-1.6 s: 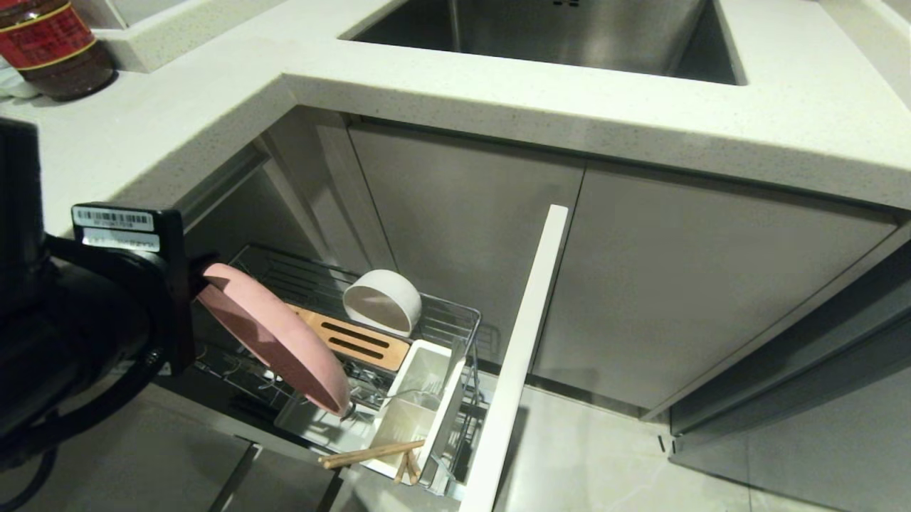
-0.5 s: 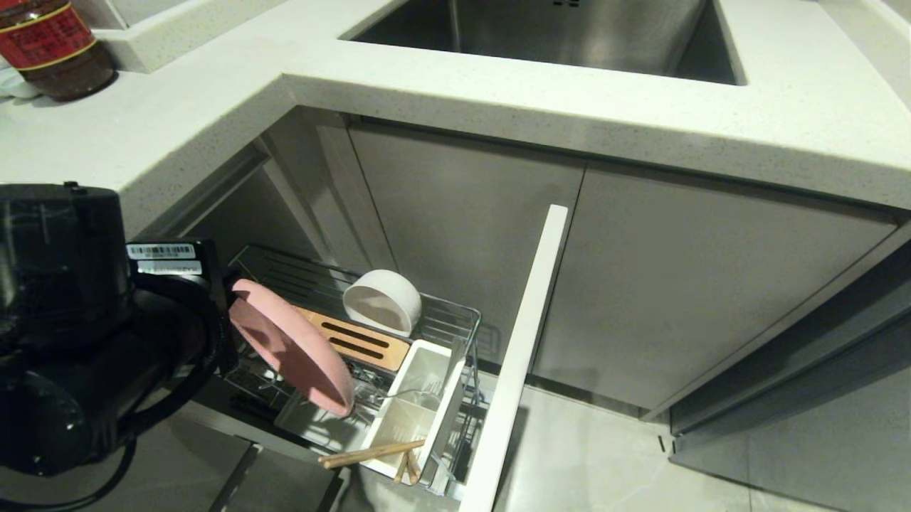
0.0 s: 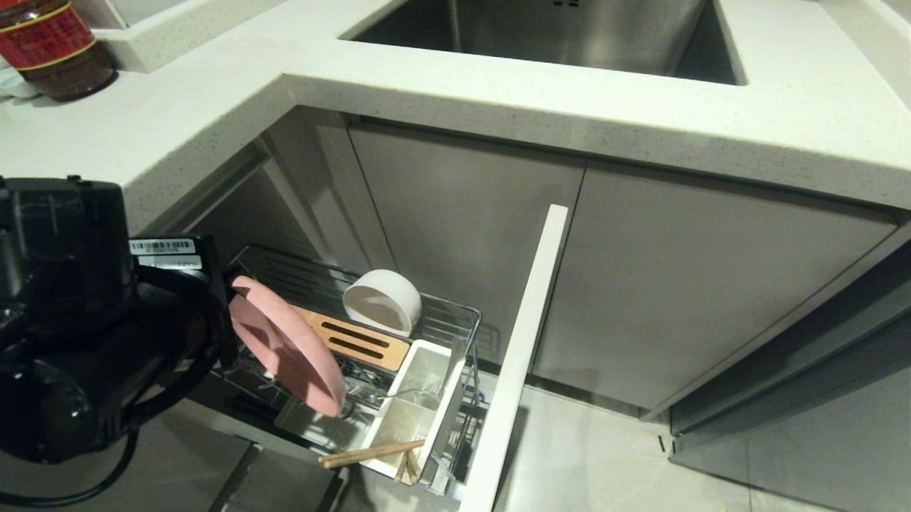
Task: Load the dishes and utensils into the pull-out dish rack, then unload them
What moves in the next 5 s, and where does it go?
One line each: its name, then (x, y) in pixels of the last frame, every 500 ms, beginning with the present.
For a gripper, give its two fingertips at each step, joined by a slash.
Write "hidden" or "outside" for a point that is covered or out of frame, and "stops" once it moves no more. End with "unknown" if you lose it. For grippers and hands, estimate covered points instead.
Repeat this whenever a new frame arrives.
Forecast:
pink plate: (286, 346) (293, 346) (300, 347) (306, 348) (309, 352) stops
robot's left gripper: (228, 269)/(228, 266) (210, 251)/(210, 248) (226, 278)/(225, 275) (226, 294)/(225, 292) (235, 306)/(234, 303) (246, 317)/(246, 314) (248, 339)/(247, 293) (226, 349)/(228, 269) (161, 271)/(161, 269) (9, 79)/(9, 76) outside

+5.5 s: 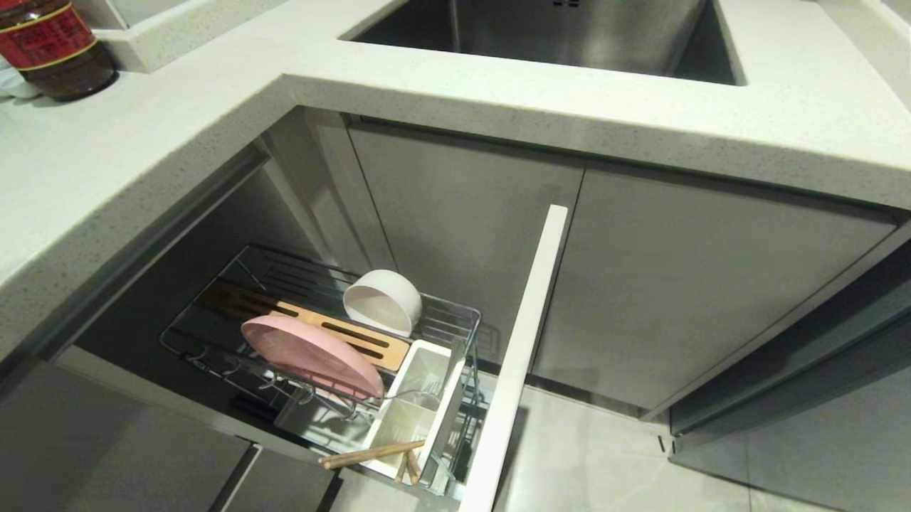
robot's left gripper: outside outside outside outside outside outside outside outside (226, 185)/(227, 184) (263, 286)/(287, 264) (268, 348)/(329, 298)

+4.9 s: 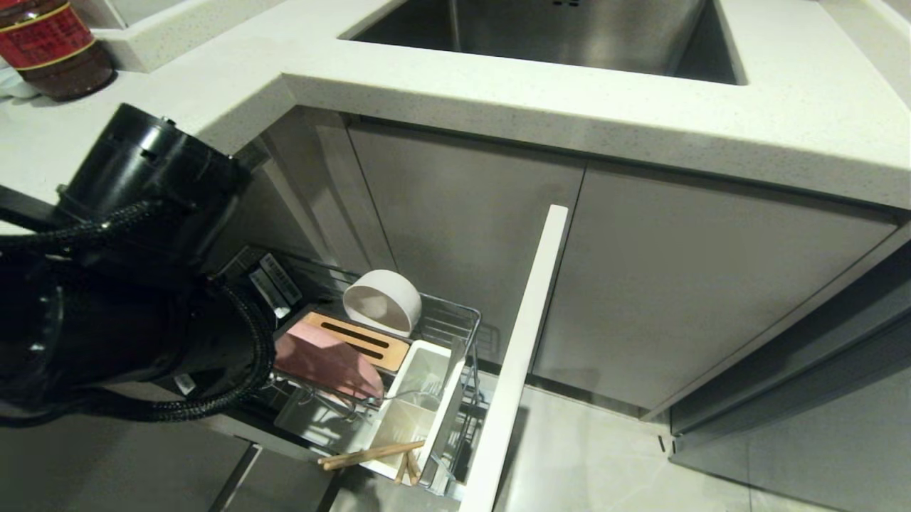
pink plate: (313, 357) (313, 357) (313, 357) (313, 357) (309, 354) (308, 334) (309, 304) (224, 173) (90, 80) (3, 102) hidden
robot's left gripper: (268, 341)/(326, 293) (274, 365)/(341, 307) (285, 367)/(350, 310) (299, 355)/(337, 323) (313, 337)/(322, 328) (308, 310)/(317, 301) (305, 267)/(315, 255) (239, 149)/(249, 133) outside outside outside

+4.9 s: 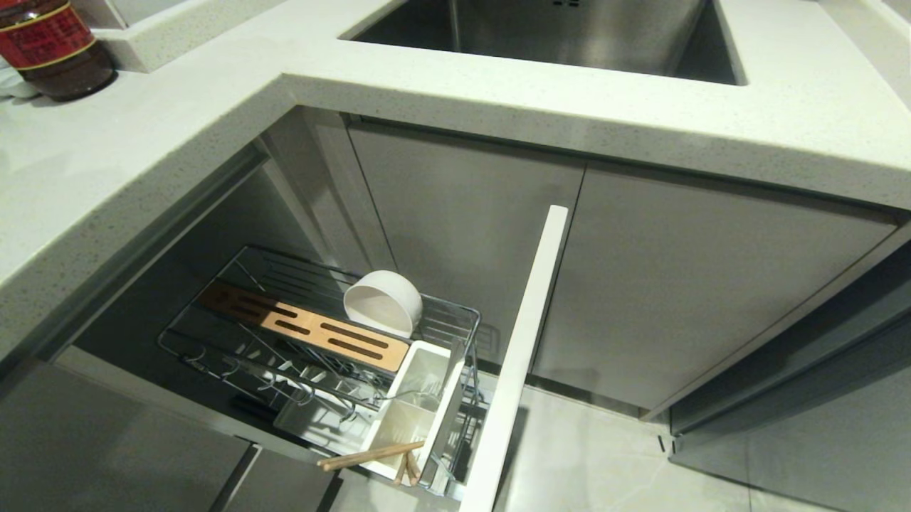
robot's left gripper: outside outside outside outside outside outside outside (203, 143)/(204, 142) (295, 245)/(312, 222) (336, 311)/(376, 263) (368, 308)/(410, 260)

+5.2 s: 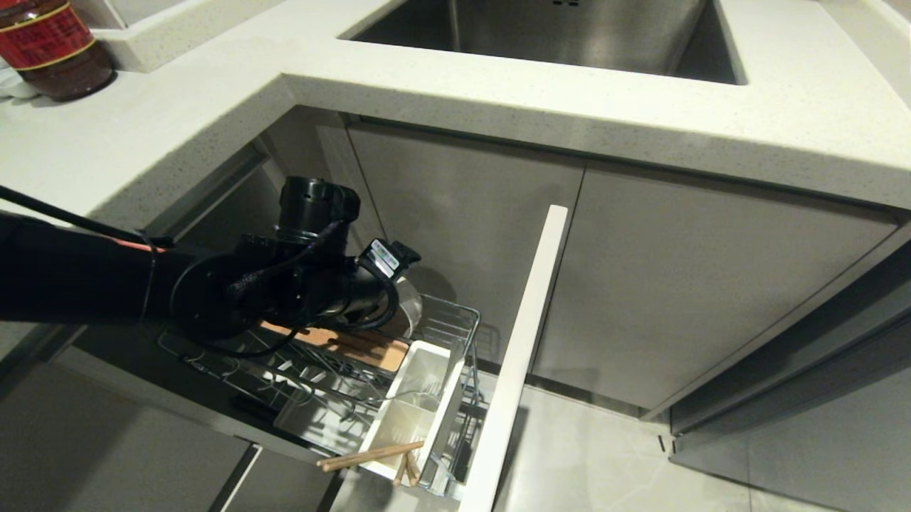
white bowl: (383, 304) (383, 305) (377, 301) (366, 288) (280, 195) (117, 77) hidden hidden hidden hidden hidden
robot's left gripper: (373, 299)/(416, 254) (381, 295)/(413, 263) (398, 277)/(402, 273) (398, 251)/(399, 249) (354, 161)/(356, 158) outside outside outside outside outside outside

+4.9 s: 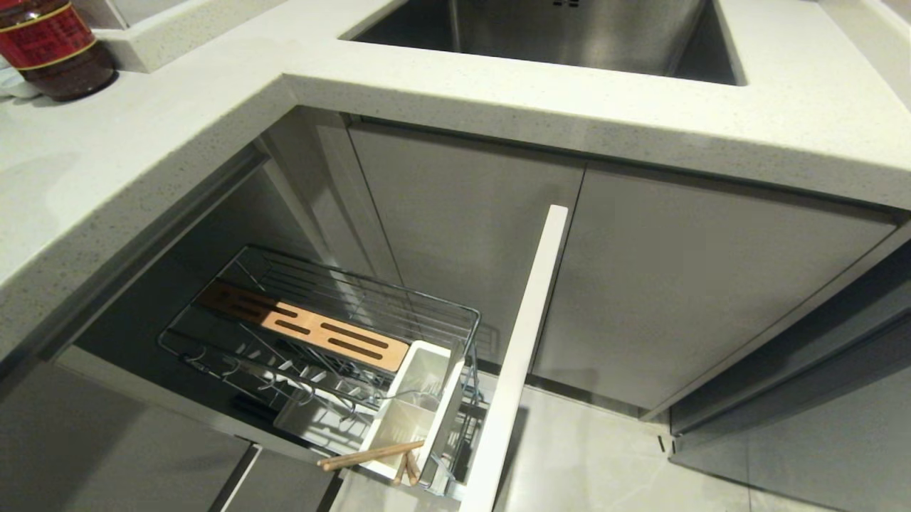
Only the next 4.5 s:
robot's left gripper: outside outside outside (273, 255)/(274, 254) (271, 414)/(302, 413) (280, 451)/(356, 456) (283, 466)/(367, 475) (292, 470)/(379, 477) (329, 476)/(363, 478) (344, 475)/(348, 476)

